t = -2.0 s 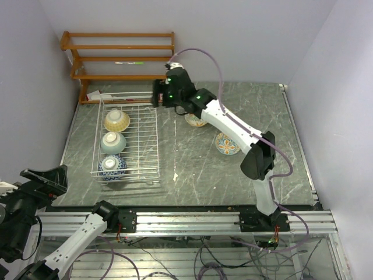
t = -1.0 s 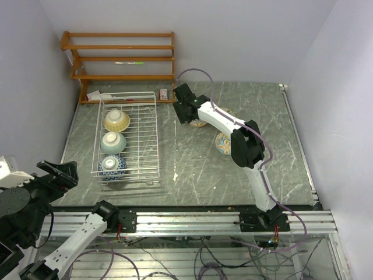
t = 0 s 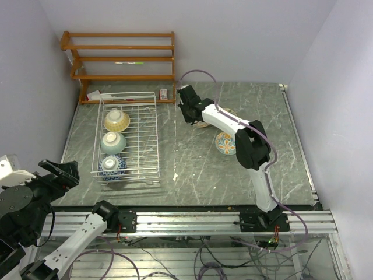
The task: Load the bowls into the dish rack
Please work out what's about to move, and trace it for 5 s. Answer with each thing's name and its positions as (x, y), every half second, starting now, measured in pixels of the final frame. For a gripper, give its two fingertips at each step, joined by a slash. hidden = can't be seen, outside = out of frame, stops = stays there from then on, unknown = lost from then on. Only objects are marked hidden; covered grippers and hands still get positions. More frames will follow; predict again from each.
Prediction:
white bowl with orange flower and green leaves: (200, 117) (178, 99) (150, 104) (138, 118) (130, 126) (129, 126) (131, 125) (136, 130) (141, 132) stops
robot's left gripper: (52, 174)/(75, 162) (48, 175)/(70, 163) (45, 176)/(66, 164) stops
robot's right gripper: (188, 119)/(190, 119) (174, 96)/(175, 96) (133, 108)/(134, 108) (130, 119)/(130, 119) (132, 121)/(133, 121) (138, 123)/(139, 124) (140, 122)/(142, 123) (142, 120)/(146, 122) (145, 121)/(150, 123) (138, 136)/(145, 134) (141, 137)/(148, 135)

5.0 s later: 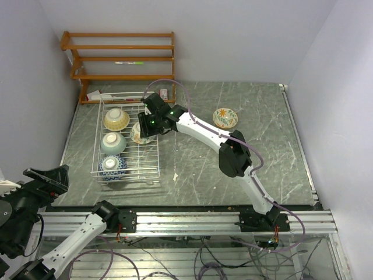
white bowl with orange flower and green leaves: (143, 132) (140, 131) (137, 129) (137, 129) (139, 126) (141, 119) (143, 115) stops
robot's right gripper: (141, 137)/(149, 135) (140, 127)/(147, 125) (141, 119)/(149, 118) (129, 133)/(137, 130) (127, 137)/(135, 135) (132, 124)/(140, 123) (134, 124)/(142, 122) (173, 92)/(185, 92) (203, 120)/(216, 117) (212, 125)/(222, 122) (219, 124)/(221, 123)

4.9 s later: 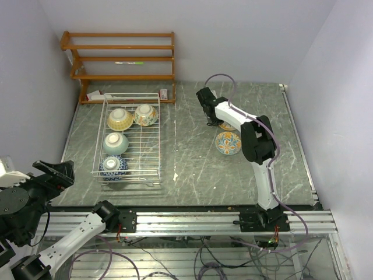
white bowl with orange flower and green leaves: (146, 115) (146, 115) (146, 115) (146, 115) (146, 115) (146, 115) (150, 115) (154, 115) (154, 115) hidden hidden
white bowl with orange flower and green leaves: (228, 120) (218, 103) (155, 117) (135, 127) (133, 133) (134, 133) (141, 132) (144, 131) (145, 131) (149, 132) (149, 132)
white wire dish rack: (129, 138) (129, 138) (129, 138) (129, 138) (129, 138) (129, 138) (133, 139) (136, 139) (137, 139) (141, 139) (142, 139)
yellow checked bowl: (120, 120) (120, 120) (120, 120) (120, 120) (120, 120) (120, 120) (125, 120) (129, 119) (129, 119) (134, 119) (135, 119)
pale green bowl: (115, 143) (115, 143) (115, 143) (115, 143) (115, 143) (116, 143) (120, 143) (123, 143) (123, 143) (127, 143) (128, 143)
dark blue patterned bowl: (113, 167) (113, 167) (113, 167) (113, 167) (113, 167) (114, 167) (119, 166) (122, 166) (122, 166) (125, 167) (126, 167)
robot's right gripper: (219, 124)/(220, 123) (205, 104)/(207, 103) (140, 115)/(141, 115) (132, 127)/(132, 128) (133, 127)/(133, 129) (134, 131)/(136, 133) (133, 129)/(146, 137) (135, 123)/(149, 132) (136, 125)/(153, 132) (141, 134)/(159, 137) (141, 137)/(160, 137)

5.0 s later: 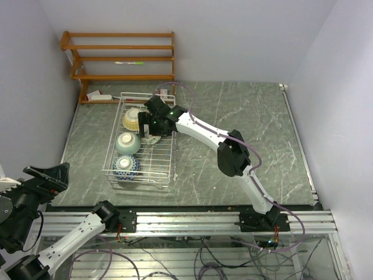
white bowl with orange flower and green leaves: (149, 132) (150, 132) (152, 132) (154, 132) (154, 132) (154, 132) (155, 132) (156, 132) (160, 132) (158, 132) (153, 132)
robot's left gripper: (47, 174)/(66, 163) (48, 174)/(68, 163) (50, 173)/(70, 163) (49, 173)/(69, 163) (49, 173)/(69, 162) (50, 172)/(70, 162) (48, 174)/(68, 163) (42, 177)/(61, 166) (41, 176)/(59, 165) stops
robot's right gripper: (141, 137)/(160, 137) (144, 140)/(163, 136) (146, 143)/(165, 138) (149, 136)/(168, 133) (150, 127)/(169, 124) (144, 120)/(162, 117) (139, 125)/(157, 119) (144, 128)/(162, 120) (151, 130)/(169, 123) (151, 141)/(169, 133) (151, 138)/(170, 131)

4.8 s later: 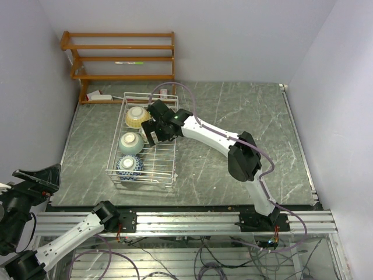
white bowl with orange flower and green leaves: (153, 132) (153, 132) (153, 132) (153, 132) (159, 132) (163, 140) (160, 147) (159, 146) (158, 146) (158, 143) (158, 140)
robot's left gripper: (40, 176)/(58, 165) (40, 175)/(58, 164) (43, 174)/(61, 163) (46, 172)/(65, 161) stops
robot's right gripper: (151, 143)/(170, 135) (146, 128)/(166, 120) (144, 132)/(162, 124) (140, 121)/(159, 113) (146, 125)/(165, 117) (153, 134)/(171, 126) (146, 142)/(163, 133) (143, 131)/(161, 122) (142, 160)/(158, 148) (141, 166)/(157, 156) (144, 154)/(161, 146)

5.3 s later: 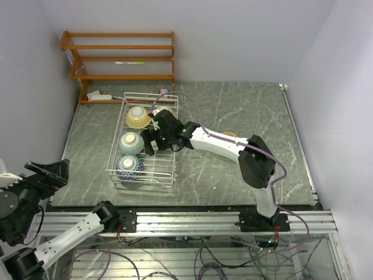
orange and blue patterned bowl: (228, 143) (228, 143) (228, 143) (229, 143) (230, 143) (217, 134) (178, 126) (151, 145) (148, 153) (147, 160) (149, 162)
robot's left gripper: (47, 171)/(66, 160) (48, 170)/(67, 159) (50, 169)/(69, 159) (51, 169)/(70, 158) (51, 169)/(70, 159) (49, 170)/(67, 159) (49, 170)/(68, 159) (54, 167)/(72, 157) (57, 167)/(76, 157) stops
robot's right gripper: (146, 151)/(164, 143) (153, 143)/(172, 136) (202, 134)/(222, 133) (212, 148)/(222, 146) (217, 148)/(220, 147) (212, 139)/(213, 139) (165, 121)/(166, 121) (149, 142)/(149, 142) (147, 147)/(147, 148) (147, 156)/(148, 156) (153, 158)/(155, 160)

